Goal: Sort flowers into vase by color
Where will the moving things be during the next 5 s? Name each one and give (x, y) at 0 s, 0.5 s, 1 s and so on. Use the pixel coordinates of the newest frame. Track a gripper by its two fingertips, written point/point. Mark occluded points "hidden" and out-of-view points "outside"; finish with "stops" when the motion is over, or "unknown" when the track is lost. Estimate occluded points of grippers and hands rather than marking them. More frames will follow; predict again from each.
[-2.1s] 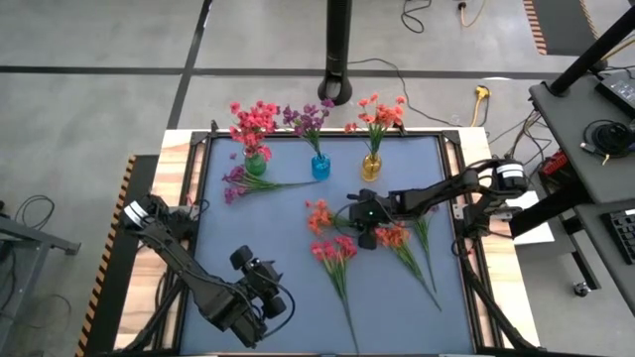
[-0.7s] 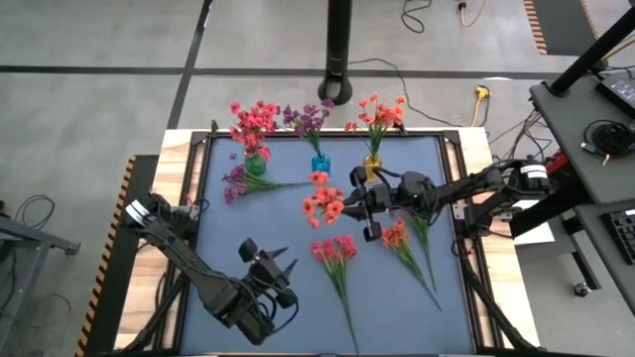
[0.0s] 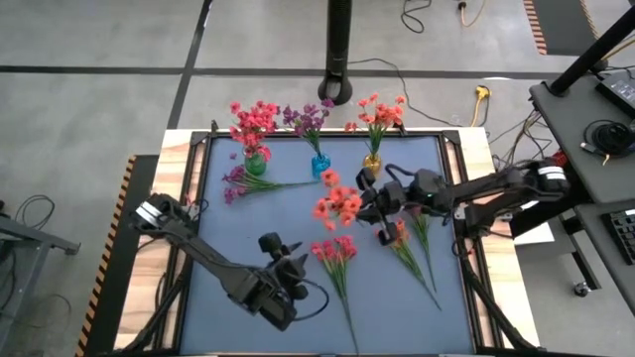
orange flower bunch: (339, 203) (362, 211) (346, 215) (329, 221) (313, 226) (315, 230) (305, 214) (304, 210) (315, 205) (348, 176) (381, 152)
robot's left gripper: (301, 243)/(306, 253) (299, 241)/(300, 247) (305, 234)/(306, 237) (321, 236)/(322, 250) (334, 233)/(335, 243) (327, 230)/(327, 231) (313, 221)/(313, 222) (314, 222)/(314, 223) (312, 217)/(313, 223) (305, 207)/(310, 220) (304, 208)/(309, 221)
robot's right gripper: (345, 215)/(345, 214) (365, 224)/(364, 223) (347, 228)/(347, 227) (319, 234)/(319, 233) (317, 232)/(317, 232) (316, 232)/(315, 224) (305, 230)/(306, 214) (298, 225)/(299, 215) (301, 220)/(301, 219) (324, 190)/(324, 189) (355, 162)/(355, 162)

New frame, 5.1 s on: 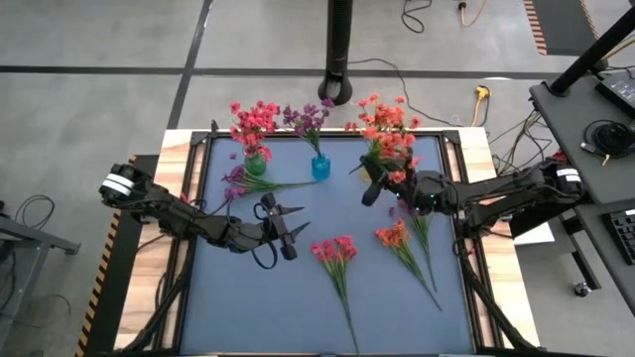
orange flower bunch: (387, 149) (399, 139) (399, 123) (389, 120) (380, 121) (371, 121) (364, 122) stops
robot's right gripper: (360, 157)/(360, 156) (376, 144)/(377, 144) (379, 135)/(380, 135) (376, 137)/(376, 137) (374, 140)/(375, 139) (373, 144)/(381, 140) (373, 147)/(384, 141) (367, 161)/(377, 151) (360, 152)/(373, 137) (356, 142)/(366, 131) (361, 136)/(364, 133)

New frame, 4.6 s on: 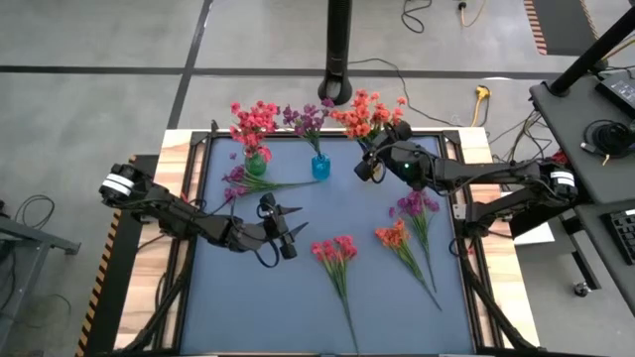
orange flower bunch: (361, 120) (360, 120) (361, 122) (363, 125) (367, 127) stops
robot's left gripper: (302, 209)/(307, 221) (302, 208)/(307, 221) (302, 209)/(307, 221) (302, 209)/(307, 221) (301, 210)/(307, 222) (290, 222)/(294, 234) (278, 238)/(282, 251) (270, 241)/(274, 254) (264, 236)/(267, 249) (260, 226)/(264, 238) (261, 224)/(266, 237)
robot's right gripper: (358, 140)/(367, 131) (362, 136)/(363, 134) (366, 137)/(366, 137) (366, 143)/(366, 143) (365, 144)/(368, 141) (371, 149)/(378, 142) (371, 175)/(379, 166) (396, 242)/(402, 236) (424, 246)/(434, 240) (422, 248)/(434, 240) (420, 248)/(429, 241)

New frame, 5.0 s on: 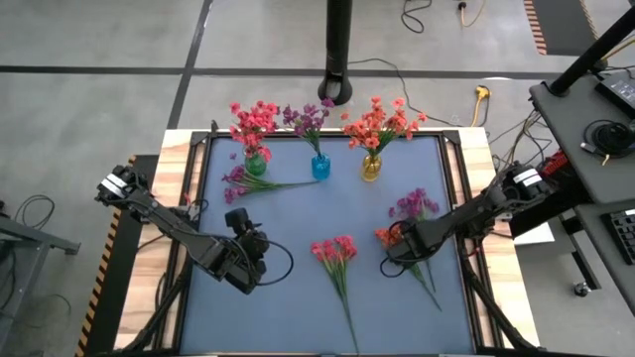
purple flower bunch: (418, 219) (405, 219) (399, 199) (373, 173) (348, 147) (328, 130) (320, 126) stops
robot's left gripper: (261, 224)/(266, 237) (262, 223)/(267, 235) (264, 223)/(269, 235) (267, 226)/(272, 239) (261, 243)/(265, 255) (252, 260)/(257, 273) (245, 272)/(251, 284) stops
robot's right gripper: (420, 248)/(429, 241) (426, 243)/(426, 242) (415, 222)/(416, 221) (355, 209)/(355, 208) (331, 171)/(331, 171) (319, 144)/(320, 144) stops

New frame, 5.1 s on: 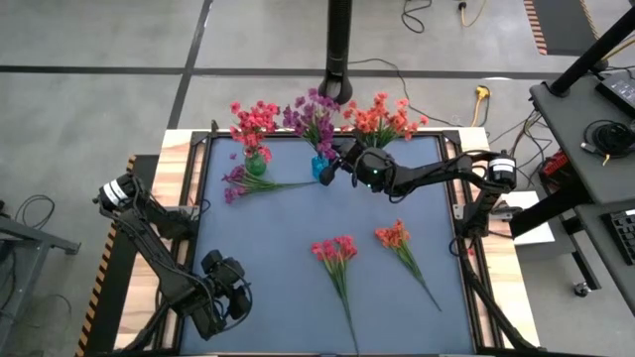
purple flower bunch: (319, 124) (317, 127) (316, 133) (314, 140) stops
robot's left gripper: (243, 272)/(249, 283) (243, 272)/(249, 283) (243, 272)/(249, 283) (243, 272)/(250, 283) (245, 270)/(252, 281) (256, 254)/(263, 265) (265, 245)/(270, 258) (252, 228)/(259, 242) (241, 216)/(248, 230) (233, 204)/(240, 218) (230, 199)/(238, 213)
robot's right gripper: (319, 141)/(320, 140) (318, 143)/(320, 141) (316, 147)/(322, 140) (316, 156)/(327, 143) (321, 160)/(333, 144) (329, 177)/(338, 157) (326, 193)/(332, 171) (301, 210)/(304, 188) (281, 221)/(283, 201) (267, 217)/(268, 198) (260, 213)/(261, 194)

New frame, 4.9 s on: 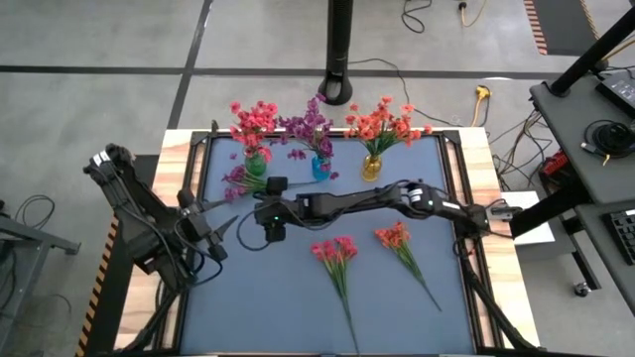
purple flower bunch: (252, 182) (252, 182) (252, 182) (252, 182) (252, 182) (251, 184) (248, 193) (243, 201) (258, 200) (274, 199) (301, 190)
robot's left gripper: (231, 201)/(238, 214) (229, 197)/(237, 211) (229, 197)/(237, 211) (229, 197)/(237, 211) (229, 197)/(237, 211) (229, 197)/(237, 211) (229, 197)/(237, 211) (230, 199)/(238, 213) (239, 212)/(247, 227) (253, 235)/(259, 250) (280, 251)/(283, 262)
robot's right gripper: (260, 214)/(261, 195) (260, 206)/(263, 185) (268, 198)/(272, 178) (271, 196)/(275, 178) (271, 201)/(274, 184) (272, 202)/(273, 193) (273, 205)/(273, 204) (270, 209)/(270, 209) (289, 211)/(289, 211) (310, 214)/(310, 214) (335, 209)/(335, 209)

